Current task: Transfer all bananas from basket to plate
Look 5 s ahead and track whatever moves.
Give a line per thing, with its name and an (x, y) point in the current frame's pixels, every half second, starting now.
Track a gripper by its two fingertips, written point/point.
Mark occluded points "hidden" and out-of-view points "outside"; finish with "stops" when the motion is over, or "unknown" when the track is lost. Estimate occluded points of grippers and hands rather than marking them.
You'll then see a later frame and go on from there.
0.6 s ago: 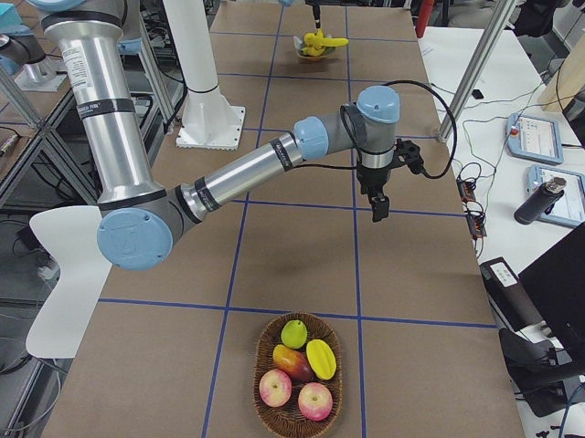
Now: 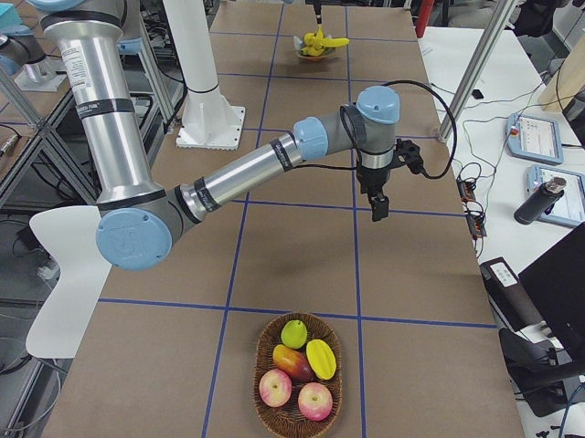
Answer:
robot's left gripper: (319, 25)/(319, 25) (322, 15)/(321, 14) (326, 9)/(323, 10) (331, 2)/(325, 7) outside/(320, 7) outside outside outside outside outside outside
robot's right gripper: (365, 194)/(376, 219) (367, 197)/(378, 223) (370, 223)/(383, 251) (361, 261)/(373, 294) (339, 291)/(346, 326) (322, 303)/(327, 338) (310, 312)/(313, 348) (325, 290)/(324, 324) (330, 269)/(329, 300) stops

